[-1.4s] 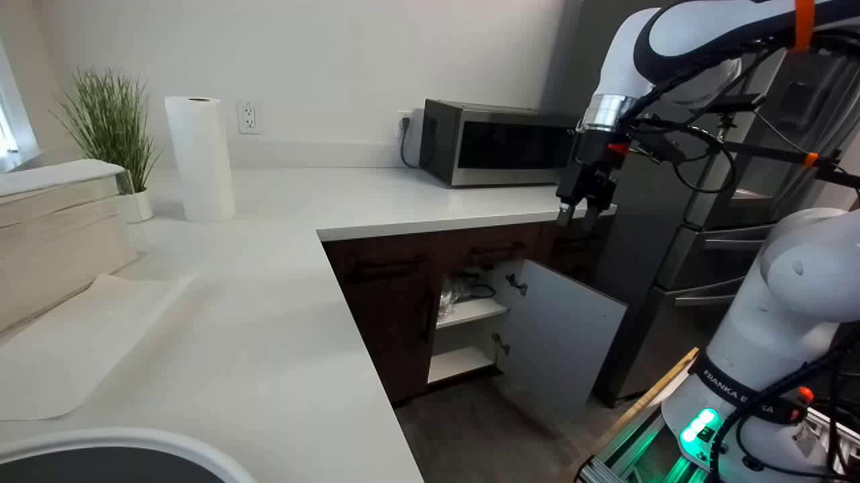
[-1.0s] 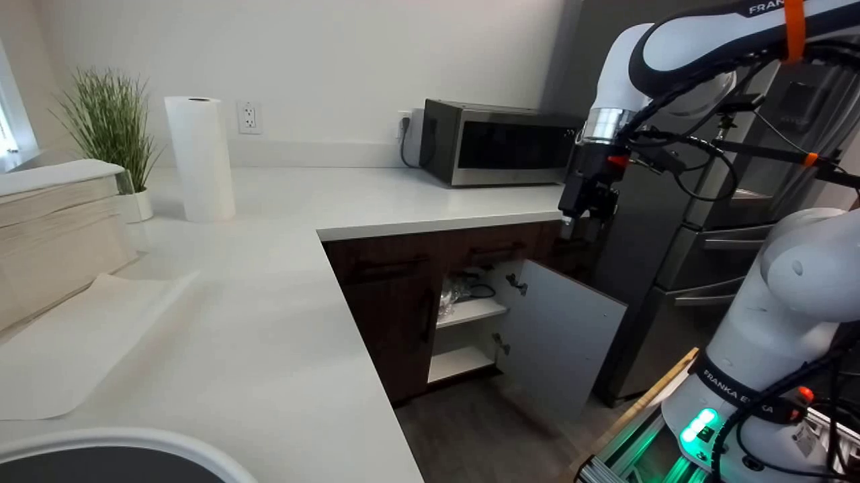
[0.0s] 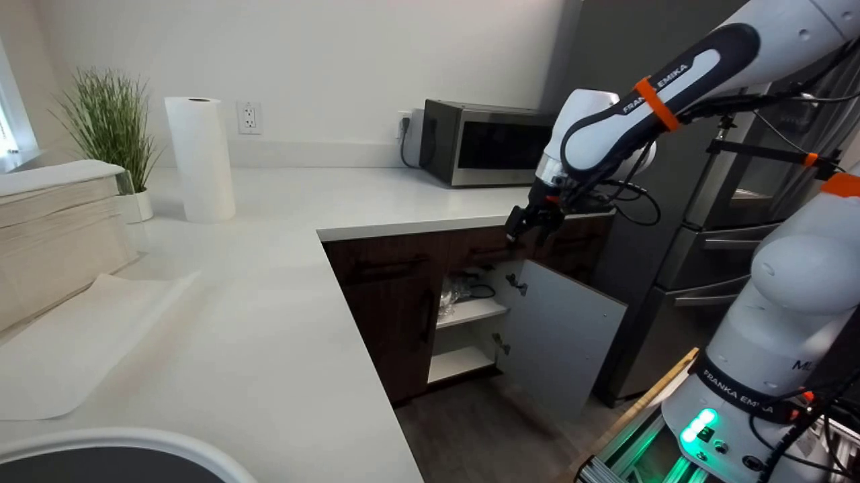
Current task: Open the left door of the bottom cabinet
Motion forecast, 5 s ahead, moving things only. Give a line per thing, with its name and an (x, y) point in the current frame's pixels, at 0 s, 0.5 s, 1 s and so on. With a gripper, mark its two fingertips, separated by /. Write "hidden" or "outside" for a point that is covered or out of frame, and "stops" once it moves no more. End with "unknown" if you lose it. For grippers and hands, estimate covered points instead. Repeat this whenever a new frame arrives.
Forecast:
gripper: (537, 245)/(511, 249) (512, 262)/(486, 266) (484, 269)/(459, 273) (471, 281)/(445, 284) (471, 279)/(446, 281) (465, 280)/(440, 284) (453, 287)/(430, 292) (442, 288)/(423, 293) (433, 292)/(425, 294) (433, 295)/(430, 295) (438, 303)/(434, 304)

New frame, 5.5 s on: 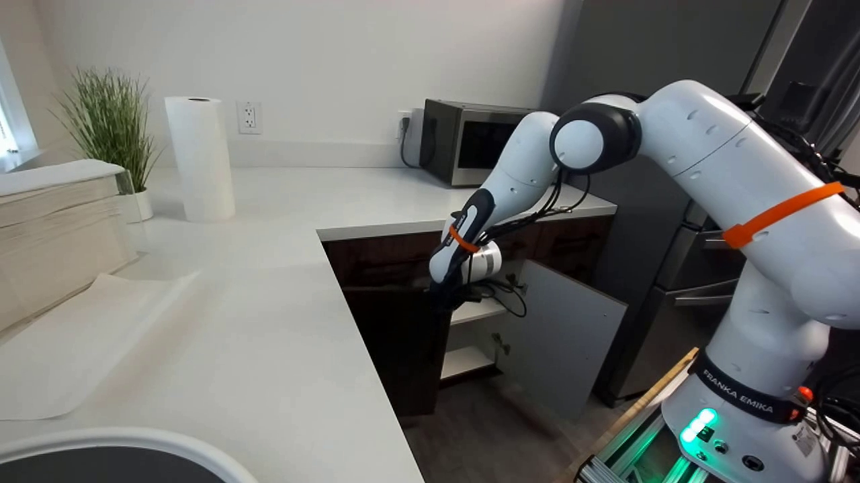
gripper: (443, 316)/(436, 315) (445, 308)/(421, 300) (448, 299)/(420, 288) (444, 295)/(418, 290) (443, 288)/(419, 291) (437, 289)/(415, 295) (435, 292)/(424, 296) (433, 294)/(428, 295) (434, 296)/(430, 297) (437, 303)/(433, 304) (442, 320)/(437, 320)

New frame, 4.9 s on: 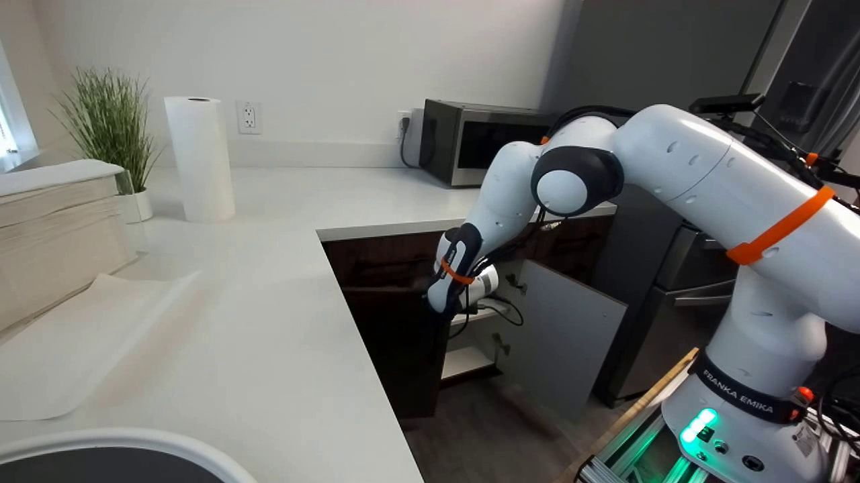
dark wooden cabinet door: (396, 352) (396, 365) (392, 375) (391, 376) (391, 376) (391, 376) (391, 376) (391, 376) (391, 376) (387, 379) (382, 381)
gripper: (441, 314)/(436, 314) (440, 340)/(434, 339) (424, 363)/(406, 353) (422, 357)/(396, 338) (416, 344)/(389, 327) (449, 315)/(423, 307) (456, 306)/(447, 304) (439, 317)/(439, 317) (423, 329)/(423, 329) (415, 335)/(415, 335) (400, 339)/(399, 339)

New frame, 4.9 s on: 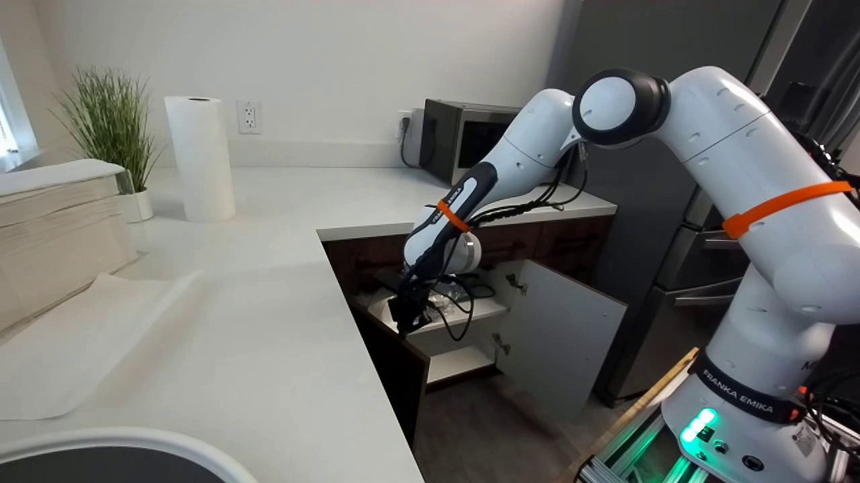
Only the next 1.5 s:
gripper: (403, 339)/(403, 339) (381, 342)/(381, 342) (385, 347)/(381, 344) (429, 312)/(406, 306)

